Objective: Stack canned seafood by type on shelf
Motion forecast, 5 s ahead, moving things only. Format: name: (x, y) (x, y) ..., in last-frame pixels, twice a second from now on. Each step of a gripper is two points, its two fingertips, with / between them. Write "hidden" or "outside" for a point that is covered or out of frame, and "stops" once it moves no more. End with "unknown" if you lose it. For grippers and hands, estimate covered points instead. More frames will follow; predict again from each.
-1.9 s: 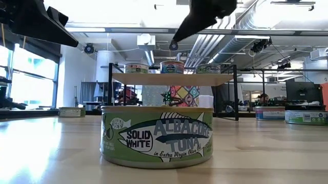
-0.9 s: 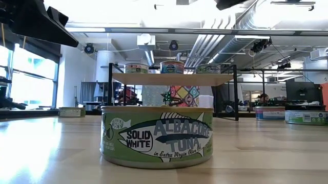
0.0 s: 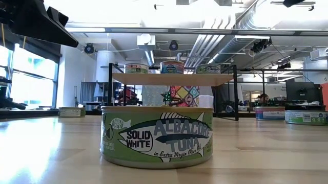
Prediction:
green albacore tuna can: (157, 137) (157, 137) (157, 137) (157, 137) (157, 137) (157, 137) (154, 136) (150, 134) (149, 131) (159, 123) (158, 122)
robot's left gripper: (77, 44)/(76, 44) (77, 44)/(76, 44) (77, 44)/(76, 44) (84, 22)/(84, 22) (87, 13)/(86, 12) (91, 16)/(90, 15) (93, 14)/(93, 14) (102, 9)/(102, 8) (115, 39)/(115, 38) (122, 53)/(122, 52) (137, 96)/(137, 96)
robot's right gripper: outside/(286, 3) (308, 45)/(296, 47) outside outside/(323, 76) (305, 97)/(302, 91) (306, 110)/(302, 105) (229, 78)/(227, 83) (217, 95)/(176, 83) (187, 117)/(179, 114) (180, 88)/(172, 86) (160, 128)/(152, 114)

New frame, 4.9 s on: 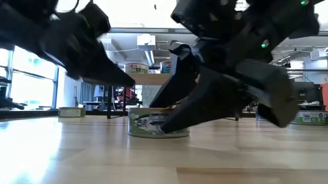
green albacore tuna can: (159, 123) (160, 120) (177, 111) (168, 106) (167, 104) (170, 99) (168, 105) (171, 105) (182, 117) (188, 119) (191, 120)
robot's left gripper: (133, 86)/(133, 85) (139, 88)/(139, 88) (121, 66)/(121, 66) (139, 78)/(130, 91) (153, 87)/(146, 110) (156, 97)/(151, 112) (150, 93)/(147, 108) (152, 91)/(148, 113) (152, 94)/(148, 116) (163, 100)/(154, 120) (185, 110)/(179, 120)
robot's right gripper: (163, 128)/(153, 111) (168, 130)/(167, 129) (188, 99)/(188, 99) (170, 85)/(170, 85) (165, 83)/(165, 83) (160, 76)/(160, 76) (163, 81)/(163, 81) (163, 82)/(163, 82) (161, 81)/(161, 81) (205, 69)/(203, 69) (236, 89)/(231, 89)

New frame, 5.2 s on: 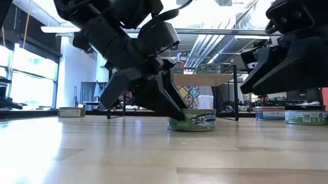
green albacore tuna can: (192, 120) (188, 118) (183, 109) (182, 106) (184, 98) (192, 61) (201, 38) (206, 61) (206, 66) (206, 68) hidden
robot's left gripper: (184, 113)/(179, 119) (179, 117)/(179, 117) (177, 91)/(177, 91) (181, 83)/(180, 83) (175, 81)/(175, 81) (132, 81)/(132, 81) (129, 84)/(128, 84) (126, 85)/(126, 85) (128, 82)/(128, 82) stops
robot's right gripper: (250, 93)/(241, 92) (252, 64)/(229, 67) (230, 80)/(212, 80) (201, 120)/(185, 96) (192, 113)/(187, 103) (210, 55)/(206, 51) (197, 36)/(199, 34) (201, 61)/(202, 58) (203, 66)/(205, 61) (204, 65)/(206, 60) (206, 36)/(208, 35)

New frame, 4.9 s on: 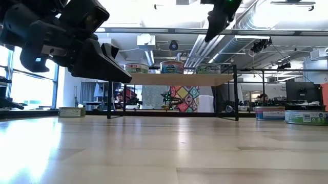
blue and pink salmon can: hidden hidden hidden (315, 120) (268, 119) (219, 118) (205, 118) (194, 118) (192, 119) (200, 119) (194, 116)
robot's left gripper: (129, 80)/(128, 80) (129, 80)/(129, 80) (131, 76)/(131, 76) (133, 73)/(132, 73) (133, 65)/(133, 65) (172, 81)/(172, 80) (167, 99)/(167, 99) (152, 85)/(152, 85) (159, 115)/(159, 115) (140, 102)/(140, 102) (160, 89)/(160, 89)
robot's right gripper: (206, 42)/(209, 40) (263, 10)/(252, 20) outside outside (284, 91)/(284, 91) (260, 106)/(260, 107) (241, 119)/(241, 119) (235, 94)/(235, 94) (217, 129)/(217, 129) (238, 107)/(236, 107) (225, 102)/(209, 91)

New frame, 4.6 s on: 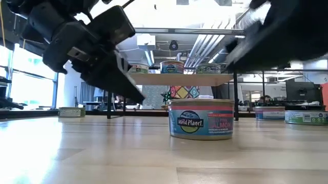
blue and pink salmon can: (201, 119) (192, 116) (182, 112) (174, 108) (173, 102) (173, 104) (175, 104) (180, 110) (184, 116) (187, 117) (193, 116)
robot's left gripper: (142, 100)/(142, 100) (160, 89)/(160, 89) (159, 70)/(159, 70) (164, 69)/(157, 76) (156, 83)/(143, 102) (150, 90)/(146, 103) (140, 91)/(136, 102) (156, 94)/(153, 103) (161, 94)/(153, 109) (176, 109)/(169, 119) (189, 102)/(189, 102)
robot's right gripper: (235, 69)/(230, 71) (223, 104)/(208, 94) (200, 107)/(199, 107) (171, 90)/(171, 90) (167, 79)/(167, 79) (165, 78)/(165, 78) (164, 76)/(164, 76) (158, 73)/(158, 73) (167, 67)/(167, 67) (200, 47)/(195, 49) (235, 73)/(219, 68)

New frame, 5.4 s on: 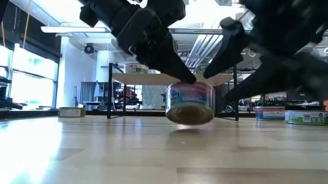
blue and pink salmon can: (190, 103) (192, 93) (199, 101) (198, 77) (167, 27) (170, 54) (172, 58) (172, 59) stops
robot's left gripper: (192, 81)/(192, 81) (195, 71)/(195, 71) (169, 62)/(168, 61) (126, 64)/(124, 63) (105, 77)/(103, 77) (101, 85)/(99, 85) (101, 85)/(99, 85) (101, 85)/(99, 85) (101, 85)/(99, 85) (102, 83)/(100, 83) (102, 82)/(100, 83)
robot's right gripper: (224, 99)/(205, 77) (193, 96)/(190, 80) (199, 100)/(197, 91) (202, 62)/(200, 56) (165, 22)/(166, 18) (166, 54)/(167, 50) (169, 59)/(169, 55) (169, 57)/(169, 53) (169, 50)/(170, 48) (169, 61)/(170, 57) (167, 62)/(168, 57)

